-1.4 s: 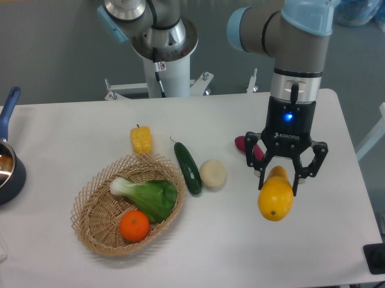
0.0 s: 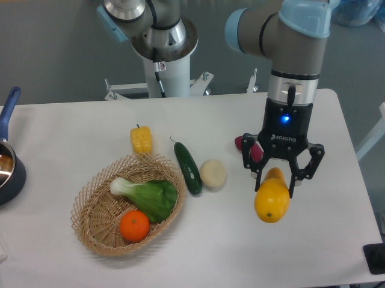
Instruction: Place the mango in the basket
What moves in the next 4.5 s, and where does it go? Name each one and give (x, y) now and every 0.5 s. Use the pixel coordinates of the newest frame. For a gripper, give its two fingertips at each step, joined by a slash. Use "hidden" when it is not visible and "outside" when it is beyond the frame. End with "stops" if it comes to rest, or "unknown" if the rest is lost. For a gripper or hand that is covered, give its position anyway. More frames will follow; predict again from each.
yellow mango: (272, 197) (237, 207) (185, 215) (124, 212) (100, 210) (94, 210) (94, 211) (101, 215) (108, 220) (108, 220)
gripper: (291, 192)/(269, 189) (270, 202)/(250, 197) (211, 213)/(195, 207) (144, 211)/(129, 206) (120, 213)/(107, 207) (113, 214)/(101, 207) (115, 215)/(102, 208) (120, 220)/(92, 204) (188, 220)/(157, 208) (264, 152)/(231, 136)

